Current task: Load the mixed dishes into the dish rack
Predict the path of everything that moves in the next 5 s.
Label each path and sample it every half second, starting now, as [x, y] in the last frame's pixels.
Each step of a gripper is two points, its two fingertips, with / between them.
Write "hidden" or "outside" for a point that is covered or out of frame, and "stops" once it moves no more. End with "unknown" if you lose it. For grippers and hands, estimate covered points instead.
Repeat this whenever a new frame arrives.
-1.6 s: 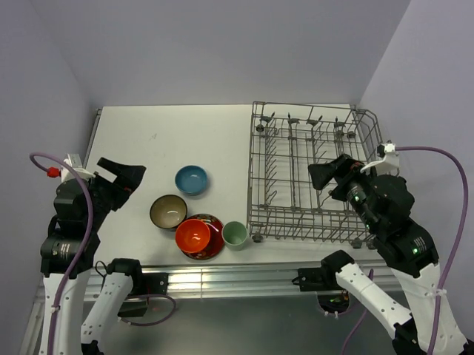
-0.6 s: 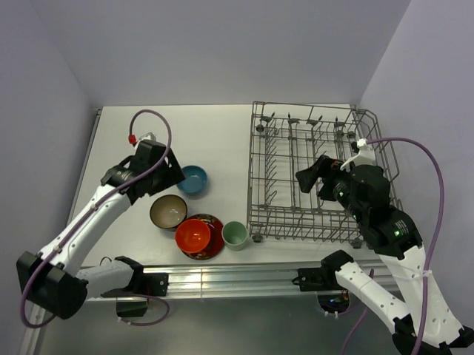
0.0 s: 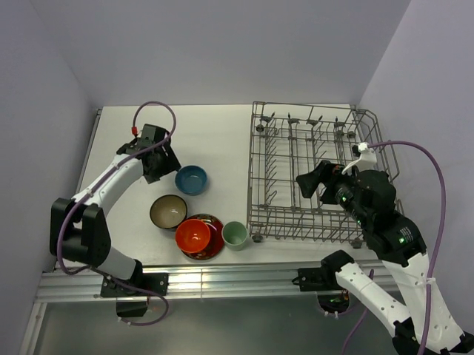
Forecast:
teal bowl with brown interior: [168, 212] [168, 212] [168, 212] [168, 212] [168, 212] [168, 212] [165, 215] [156, 218] [151, 205] [160, 167] [179, 128]
robot's left gripper: [159, 178]/[176, 170] [163, 177]/[178, 170] [162, 179]/[176, 164] [167, 198]/[173, 183] [162, 204]/[168, 189] [163, 209]/[166, 195] [169, 203]/[169, 201] [160, 201]/[160, 199] [150, 195]/[151, 193] [154, 153]/[154, 151] [172, 122]/[171, 121]
robot's right gripper: [298, 176]/[323, 179] [295, 179]/[320, 180] [290, 181]/[315, 182] [291, 181]/[316, 182] [293, 182]/[317, 182] [293, 182]/[318, 182] [293, 182]/[318, 182] [294, 180]/[319, 182] [291, 166]/[316, 171] [276, 148]/[286, 157] [266, 131]/[259, 141]

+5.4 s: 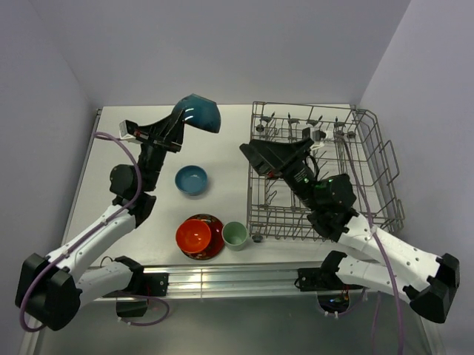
teal bowl with brown interior: [198, 115] [191, 107] [189, 113] [180, 115] [171, 117] [163, 119] [169, 124] [181, 123] [173, 129] [172, 128] [188, 110]
robot's left gripper: [183, 109]/[181, 109] [174, 105]/[172, 105] [171, 113]/[169, 113] [159, 114]/[157, 114] [152, 115]/[150, 115] [140, 122]/[137, 122] [148, 129]/[146, 129] [165, 133]/[163, 133] [157, 144]/[155, 144] [160, 149]/[158, 149] [163, 152]/[163, 152]
robot's right gripper: [251, 139]/[242, 144] [229, 144]/[220, 146] [192, 148]/[190, 150] [189, 150]/[188, 147] [187, 135]/[186, 132] [167, 130]/[168, 125] [168, 133]/[169, 127] [169, 132]/[172, 128] [167, 132]/[171, 129] [171, 127]/[173, 126] [184, 112]/[184, 112]

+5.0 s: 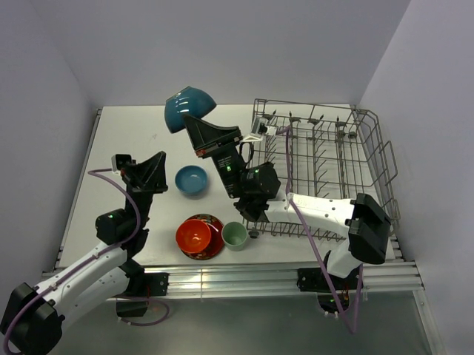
teal bowl with brown interior: [190, 109] [244, 113] [328, 101] [330, 119] [333, 125] [332, 130] [330, 137] [332, 140] [337, 144] [339, 146] [340, 151]
robot's left gripper: [163, 152]/[163, 152] [182, 142]/[174, 142] [228, 153]/[234, 150] [232, 164]/[239, 162] [246, 173]/[248, 172] [249, 180]/[249, 180] stops
robot's right gripper: [185, 112]/[185, 112] [244, 116]/[244, 116] [321, 103]/[321, 103] [319, 112]/[319, 112] [323, 118]/[324, 118] [323, 121]/[323, 121] [320, 129]/[320, 129] [323, 131]/[323, 131] [327, 137]/[327, 137] [328, 141]/[328, 141] [328, 146]/[329, 146]

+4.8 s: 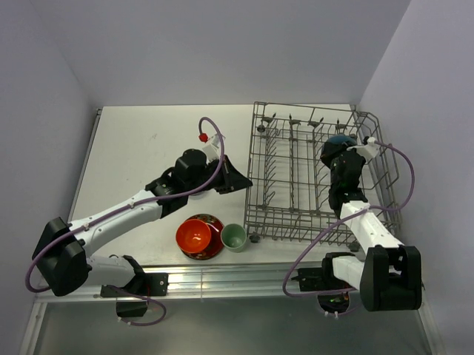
teal bowl with brown interior: [340, 149] [339, 157] hidden hidden [338, 168] hidden hidden hidden hidden hidden hidden
robot's left gripper: [251, 183]/[251, 183] [253, 183]/[253, 183] [253, 184]/[253, 184] [253, 184]/[253, 184] [233, 166]/[240, 163] [198, 160]/[205, 155] [179, 184]/[186, 179] [177, 199]/[182, 195] [171, 231]/[179, 226] [172, 236]/[181, 231] [172, 237]/[178, 234]
robot's right gripper: [328, 144]/[329, 145] [326, 149]/[329, 152] [315, 160]/[328, 173] [310, 157]/[325, 169] [310, 128]/[327, 135] [288, 134]/[306, 139] [281, 155]/[298, 160] [288, 179]/[306, 183] [285, 180]/[303, 184] stops

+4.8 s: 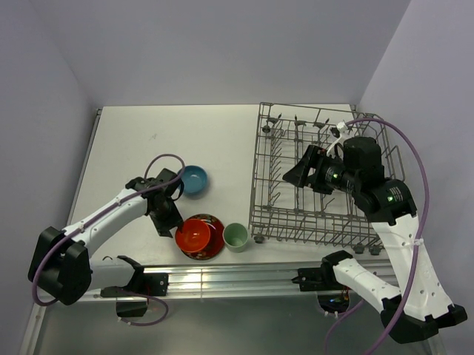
orange bowl: [193, 236] [197, 220] [202, 204] [206, 196] [208, 201] [208, 205] hidden [211, 209] hidden [270, 120] [320, 135]
robot's left gripper: [172, 236]/[180, 231] [175, 233]/[175, 233] [183, 192]/[183, 192] [189, 201]/[189, 201] [194, 206]/[194, 206] [194, 212]/[194, 212] [193, 215]/[193, 215] [182, 208]/[202, 201] [165, 174]/[187, 156] [175, 179]/[195, 163] [177, 173]/[197, 158]
robot's right gripper: [284, 177]/[302, 181] [284, 176]/[302, 181] [269, 160]/[287, 160] [214, 193]/[228, 180] [212, 221]/[219, 208] [209, 228]/[214, 215] [207, 231]/[208, 227] [208, 227]/[208, 227] [206, 188]/[206, 188] [272, 95]/[272, 95] [323, 119]/[323, 119]

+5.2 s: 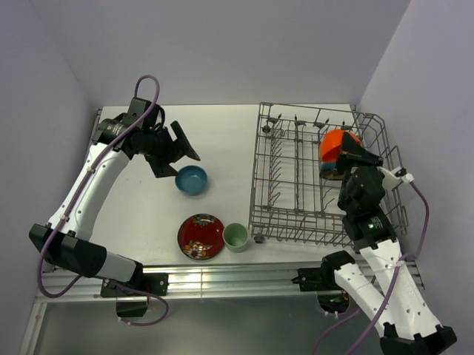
orange bowl: [339, 146] [347, 169] [351, 171] [350, 171] [348, 174] [348, 174] [346, 180] [346, 181] [345, 186] stops
robot's left gripper: [179, 173]/[199, 159] [181, 174]/[200, 160] [182, 176]/[201, 162] [183, 176]/[201, 161] [185, 177]/[203, 163] [187, 169]/[205, 155] [188, 158]/[206, 145] [194, 159]/[212, 147] [197, 159]/[215, 149] stops
robot's right gripper: [346, 135]/[346, 135] [357, 159]/[357, 159] [355, 161]/[355, 161] [354, 157]/[354, 157] [352, 162]/[352, 162] [352, 161]/[352, 161] [349, 167]/[349, 167] [350, 167]/[350, 167] [353, 174]/[353, 174] [355, 174]/[355, 174] [352, 169]/[352, 169]

